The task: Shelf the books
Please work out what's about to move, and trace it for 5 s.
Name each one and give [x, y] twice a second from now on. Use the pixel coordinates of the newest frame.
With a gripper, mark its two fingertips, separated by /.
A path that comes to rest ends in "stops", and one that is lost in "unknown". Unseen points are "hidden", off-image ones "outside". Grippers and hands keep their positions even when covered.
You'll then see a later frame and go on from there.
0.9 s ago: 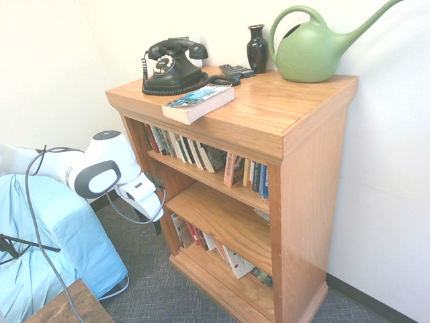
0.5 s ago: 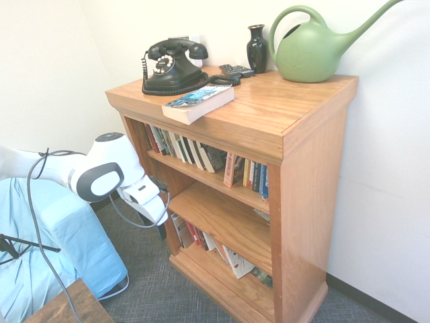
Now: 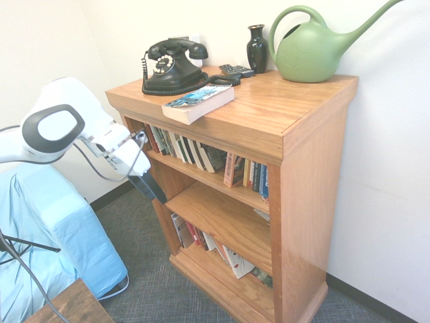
blue paperback book: [199, 104] [199, 104] [199, 104] [199, 104] [199, 104] [199, 104] [200, 104] [196, 102] [174, 103] [152, 105] [150, 127]
gripper: [162, 189]/[153, 189] [147, 141]/[147, 159] [151, 109]/[155, 136] [172, 111]/[176, 138] [180, 103]/[185, 131] [186, 95]/[191, 123] [189, 95]/[194, 123] [192, 100]/[194, 119] [192, 105]/[193, 112] [154, 109]/[154, 114] [144, 170]/[143, 171]

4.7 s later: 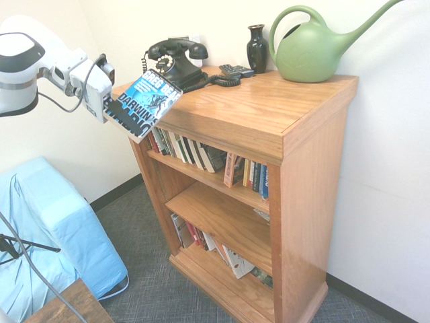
blue paperback book: [143, 106] [154, 141] [165, 176] [175, 181] [183, 177] [193, 176] [201, 171] [206, 169] [208, 165] stops
gripper: [141, 126]/[140, 129] [153, 207]/[151, 206] [164, 225]/[162, 224] [174, 206]/[171, 205] [183, 199]/[179, 198] [193, 202]/[190, 201] [202, 193]/[199, 192] [209, 190]/[205, 189] [209, 182]/[206, 182] [210, 180]/[207, 180] [212, 178]/[209, 178]

